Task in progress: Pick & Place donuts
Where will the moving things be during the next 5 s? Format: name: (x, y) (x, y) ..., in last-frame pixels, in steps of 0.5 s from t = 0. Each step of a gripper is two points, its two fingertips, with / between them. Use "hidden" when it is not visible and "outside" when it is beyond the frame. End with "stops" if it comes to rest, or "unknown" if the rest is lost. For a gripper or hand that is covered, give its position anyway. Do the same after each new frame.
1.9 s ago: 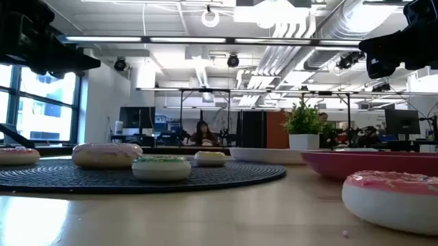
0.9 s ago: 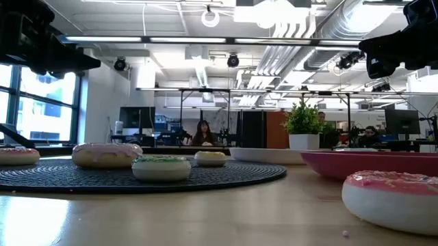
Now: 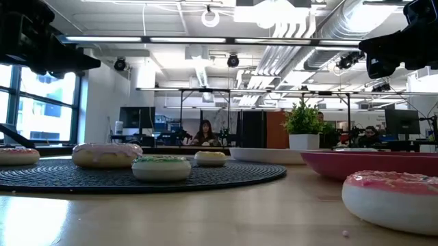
robot's left gripper: (100, 63)/(100, 63) (100, 63)/(100, 63) (100, 63)/(100, 62) (100, 63)/(100, 63) (100, 63)/(100, 63) (100, 61)/(100, 61) (99, 60)/(99, 60) (104, 30)/(100, 21) (104, 13)/(101, 2) (106, 18)/(106, 10) (106, 15)/(106, 7)
robot's right gripper: (361, 46)/(361, 46) (361, 46)/(361, 46) (361, 46)/(361, 46) (361, 46)/(361, 46) (361, 46)/(361, 46) (361, 46)/(361, 46) (361, 46)/(361, 46) (361, 35)/(361, 35) (347, 27)/(345, 30) (342, 85)/(340, 89) (348, 89)/(347, 94)

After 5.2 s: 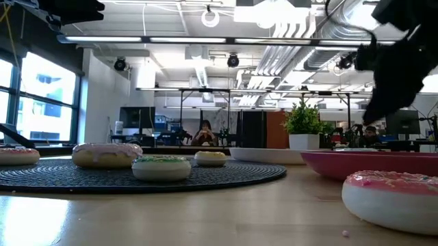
white donut: (356, 153) (356, 153) (355, 152) (298, 107) (288, 143) (283, 143) (278, 148) stops
large lavender frosted donut: (107, 156) (107, 156) (107, 156) (107, 156) (107, 156) (107, 156) (107, 156) (107, 156) (125, 141) (175, 116) (235, 132)
robot's left gripper: (106, 15)/(106, 7) (106, 12)/(104, 3) (105, 18)/(103, 11) (105, 17)/(103, 9) (105, 20)/(102, 12) (104, 24)/(100, 13) (109, 62)/(107, 52) (104, 136)/(102, 131) (111, 154)/(108, 151) (178, 101)/(178, 100) (233, 130)/(234, 129)
robot's right gripper: (366, 123)/(367, 127) (362, 154)/(362, 151) (359, 165)/(359, 163) (293, 112)/(294, 112) (286, 150)/(287, 150) (279, 146)/(282, 144) (272, 130)/(275, 130) (252, 104)/(253, 105) (252, 104)/(253, 104) (257, 98)/(259, 98) (289, 81)/(289, 82)

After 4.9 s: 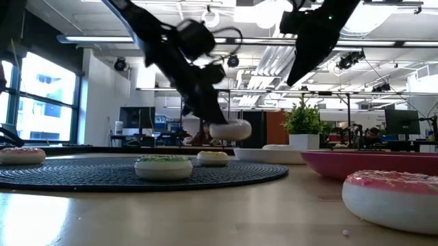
large lavender frosted donut: (230, 130) (253, 140) (257, 145) (258, 146) stops
green sprinkled donut: (164, 168) (164, 168) (162, 168) (162, 168) (162, 168) (162, 168) (162, 168) (162, 168) (162, 168) (162, 168) (177, 167)
pink sprinkled donut: (22, 156) (22, 156) (21, 156) (21, 156) (21, 156) (21, 156) (21, 156) (21, 156) (21, 156) (21, 156) (31, 156)
dark round placemat: (133, 174) (133, 174) (133, 174) (133, 174) (133, 174) (133, 174) (133, 174) (133, 174) (133, 174) (133, 174) (143, 172)
robot's left gripper: (224, 127)/(224, 126) (247, 138)/(248, 138) (246, 142)/(250, 141) (242, 114)/(243, 109) (204, 77)/(204, 69) (161, 76)/(154, 64) (75, 60)/(49, 34) (45, 112)/(9, 97) outside outside outside
robot's right gripper: (289, 83)/(289, 84) (290, 82)/(290, 83) (290, 82)/(290, 83) (289, 82)/(289, 83) (274, 75)/(273, 81) (266, 80)/(263, 87) stops

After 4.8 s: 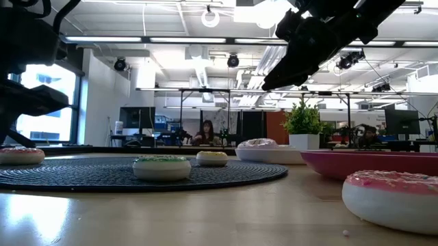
white donut: (278, 150) (285, 150) (286, 150) (287, 150) (287, 150) (287, 150) (287, 150) (287, 150) (287, 150) hidden hidden
large lavender frosted donut: (258, 146) (266, 147) stops
large orange frosted donut: hidden (10, 136) (117, 123) (223, 110) (269, 100) (273, 91) (281, 91) (296, 106) (305, 124) (302, 140) (302, 143)
small yellow frosted donut: (212, 159) (227, 158) stops
green sprinkled donut: (162, 168) (198, 166) stops
pink sprinkled donut: (21, 156) (46, 156) stops
dark round placemat: (133, 174) (158, 171) stops
white plate: (282, 156) (289, 156) stops
robot's left gripper: outside (33, 121)/(27, 120) (215, 67)/(215, 67) (254, 103)/(254, 103) (266, 88)/(267, 87) (267, 87)/(267, 85) (267, 89)/(269, 83) (261, 99)/(263, 94) (226, 65)/(227, 60) (195, 38)/(194, 33) (188, 51)/(188, 46)
robot's right gripper: (265, 82)/(263, 88) (270, 81)/(267, 88) (316, 98)/(310, 103) (304, 99)/(293, 92) (289, 86)/(276, 76) (282, 80)/(277, 75) (283, 80)/(282, 79) (302, 98)/(301, 97) (298, 123)/(298, 122) (298, 136)/(298, 134) (305, 145)/(302, 138)

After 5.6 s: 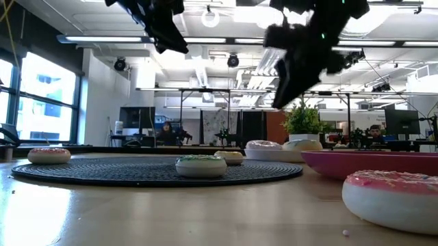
small yellow frosted donut: (228, 158) (228, 158) (228, 158) (228, 158) (265, 121) (323, 126) hidden hidden hidden hidden hidden
robot's left gripper: (187, 52)/(186, 47) (164, 49)/(161, 43) (154, 62)/(152, 59) (158, 63)/(156, 61) (158, 63)/(157, 61) (159, 63)/(157, 60) (161, 57)/(159, 54) stops
robot's right gripper: (277, 107)/(273, 106) (243, 93)/(238, 97) (230, 150)/(227, 148) (225, 163)/(224, 161) (237, 114)/(237, 114) (329, 118)/(328, 118) (348, 140)/(346, 141) (351, 139)/(344, 141) (419, 101)/(407, 111) outside outside

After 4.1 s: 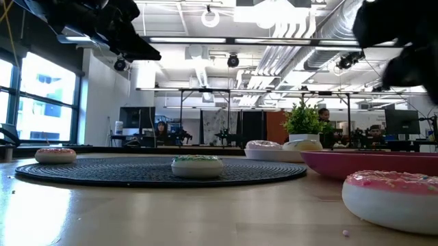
robot's left gripper: (161, 57)/(159, 54) (161, 57)/(159, 54) (161, 58)/(160, 55) (161, 58)/(160, 55) (161, 58)/(160, 55) (161, 58)/(160, 55) (161, 58)/(160, 55) (161, 58)/(160, 55) (165, 51)/(164, 48) (166, 49)/(165, 46) (161, 58)/(160, 54)
robot's right gripper: outside outside outside outside (376, 124)/(375, 125) (392, 158)/(391, 159) (405, 152)/(394, 159) (398, 134)/(383, 148) (343, 112)/(327, 121) (313, 54)/(285, 68) (350, 95)/(299, 119)

